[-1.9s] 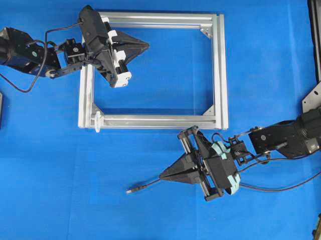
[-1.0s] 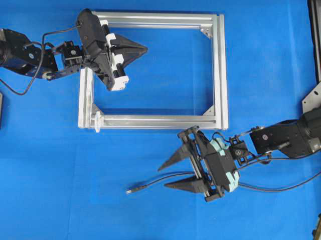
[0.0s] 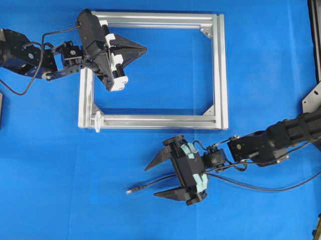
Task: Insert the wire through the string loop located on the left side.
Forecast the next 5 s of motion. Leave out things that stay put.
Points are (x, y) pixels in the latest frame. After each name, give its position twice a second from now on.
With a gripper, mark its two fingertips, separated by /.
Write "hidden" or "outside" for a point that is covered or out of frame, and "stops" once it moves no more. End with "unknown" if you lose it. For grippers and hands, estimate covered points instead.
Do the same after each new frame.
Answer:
black wire with plug: (226, 180) (226, 180) (226, 180) (226, 177) (226, 175) (226, 174) (226, 170) (226, 166) (226, 153) (226, 137) (220, 141)
robot's right gripper: (155, 200)/(146, 170) (151, 192)/(147, 178) (150, 185)/(150, 185) (153, 183)/(153, 182) (155, 182)/(154, 181) (155, 182)/(154, 181) (155, 182)/(155, 181) (155, 181)/(154, 181) (151, 133)/(151, 133) (152, 110)/(152, 109) (138, 114)/(138, 113)

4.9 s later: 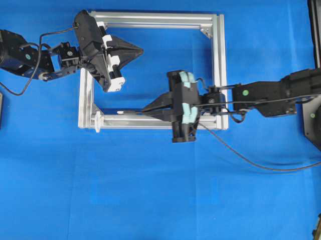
black wire with plug: (222, 140) (211, 145) (210, 146) (210, 146) (210, 146) (206, 146) (200, 146) (198, 147) stops
robot's left gripper: (141, 52)/(142, 54) (141, 52)/(141, 54) (141, 52)/(141, 54) (141, 52)/(141, 54) (141, 52)/(141, 54) (141, 52)/(141, 54) (141, 52)/(141, 54) (141, 52)/(141, 54) (113, 52)/(114, 54) (74, 57)/(75, 59) (76, 98)/(76, 100)
robot's right gripper: (143, 113)/(143, 112) (122, 117)/(122, 117) (122, 118)/(122, 118) (122, 118)/(122, 118) (122, 118)/(122, 118) (121, 118)/(121, 118) (102, 119)/(102, 118) (96, 119)/(96, 118) stops

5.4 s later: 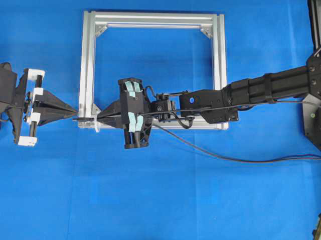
black wire with plug: (196, 148) (196, 148) (196, 148) (196, 148) (196, 148) (196, 148) (196, 148) (196, 148) (186, 148) (173, 149) (166, 150)
robot's left gripper: (72, 113)/(72, 116) (73, 100)/(70, 129) (78, 102)/(75, 134) (87, 105)/(84, 136) (87, 107)/(84, 134) (86, 118)/(86, 123) (86, 118)/(86, 123) (86, 118)/(85, 123) (67, 117)/(67, 122) (37, 112)/(35, 118) (17, 108)/(15, 113)
robot's right gripper: (96, 120)/(96, 119) (96, 120)/(96, 119) (96, 120)/(96, 119) (96, 120)/(96, 119) (96, 120)/(96, 119) (96, 120)/(96, 119) (96, 131)/(96, 109) (96, 138)/(97, 105) stops

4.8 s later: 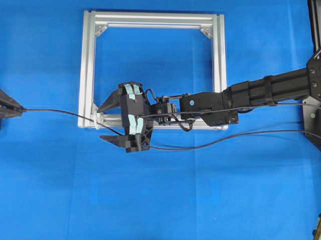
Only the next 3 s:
black wire with plug: (165, 149) (168, 151) (170, 151) stops
robot's left gripper: (17, 108)/(15, 114) (22, 109)/(21, 115) (26, 97)/(19, 127) (28, 95)/(19, 130) stops
robot's right gripper: (97, 138)/(98, 104) (97, 138)/(98, 104) (97, 138)/(98, 104) (100, 136)/(101, 103) (107, 128)/(107, 91) (108, 126)/(109, 89) (108, 126)/(109, 89)

